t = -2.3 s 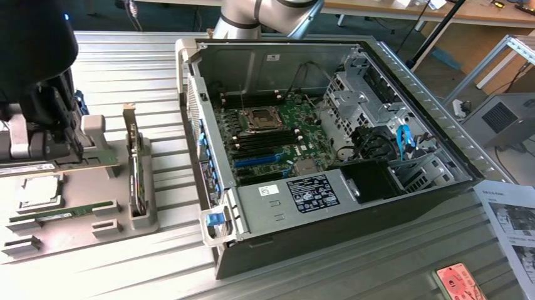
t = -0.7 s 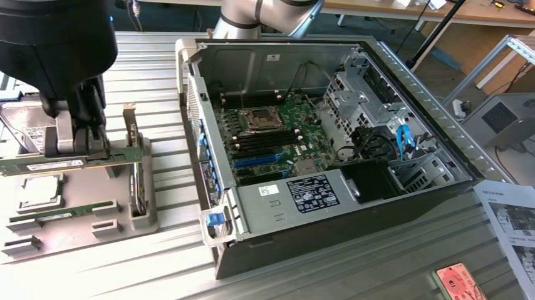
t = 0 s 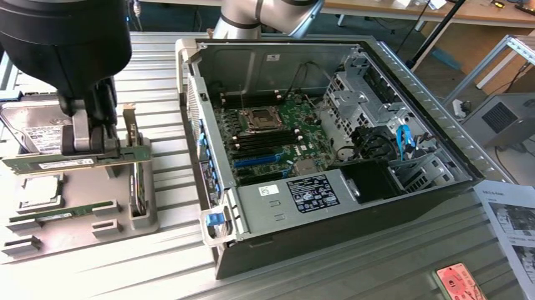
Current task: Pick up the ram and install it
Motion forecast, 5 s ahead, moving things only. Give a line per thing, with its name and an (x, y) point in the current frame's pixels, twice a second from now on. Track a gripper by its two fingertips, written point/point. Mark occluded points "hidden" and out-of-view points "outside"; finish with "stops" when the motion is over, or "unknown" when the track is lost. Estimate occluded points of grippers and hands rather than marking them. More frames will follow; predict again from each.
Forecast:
green RAM stick: (79, 160) (86, 159) (95, 158) (105, 156) (115, 155) (125, 154) (135, 152) (146, 152) (156, 151) (166, 150) (176, 149)
gripper: (114, 154)/(114, 156) (121, 153)/(121, 155) (129, 152)/(129, 154) (139, 151)/(139, 152) (148, 149)/(148, 151) (158, 148)/(158, 150) (167, 147)/(167, 148) (176, 146)/(176, 147) (184, 144)/(185, 146) (195, 143)/(195, 144) (204, 142)/(205, 143)

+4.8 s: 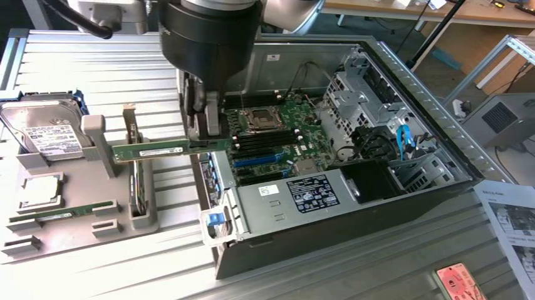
green RAM stick: (172, 149) (181, 148) (193, 147) (206, 145) (215, 144) (224, 143) (233, 141) (241, 140) (249, 139) (258, 138) (267, 137)
gripper: (201, 142)/(201, 143) (210, 141)/(210, 142) (221, 139)/(221, 141) (230, 138)/(230, 139) (238, 137)/(238, 138) (246, 136)/(247, 137) (255, 135)/(255, 136) (263, 133)/(264, 135) (271, 132)/(272, 133) (279, 131)/(279, 132) (287, 130)/(287, 131)

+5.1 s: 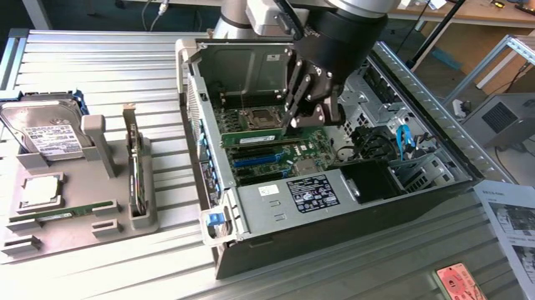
green RAM stick: (268, 137) (276, 136) (283, 135) (290, 134) (298, 133) (305, 132) (313, 131) (317, 130) stops
gripper: (289, 130)/(289, 131) (296, 129)/(296, 130) (303, 128)/(303, 129) (312, 127)/(312, 128) (319, 126)/(320, 127) (326, 125)/(326, 126) (332, 124)/(333, 125) stops

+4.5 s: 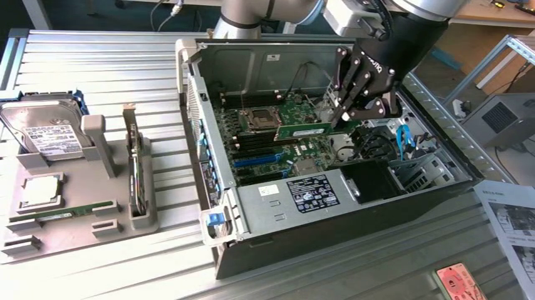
green RAM stick: (318, 129) (316, 127) (315, 126) (313, 124) (311, 121) (309, 118) (307, 115) (305, 112) (303, 109) stops
gripper: (336, 122)/(337, 123) (335, 121)/(336, 122) (333, 119)/(333, 120) (331, 117)/(331, 118) (329, 115)/(330, 116) (327, 113)/(328, 114) (325, 110)/(326, 111) (323, 106)/(323, 107) (320, 103)/(321, 104) stops

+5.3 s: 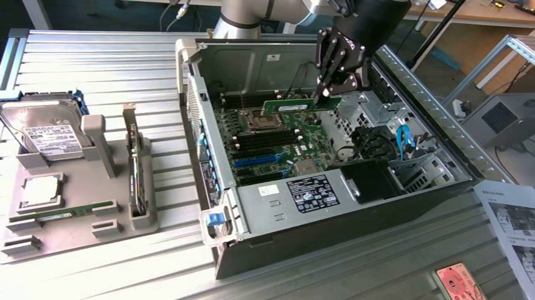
green RAM stick: (302, 105) (302, 105) (302, 105) (303, 105) (303, 105) (302, 105) (302, 104) (300, 102) (299, 100) (298, 97) (296, 95)

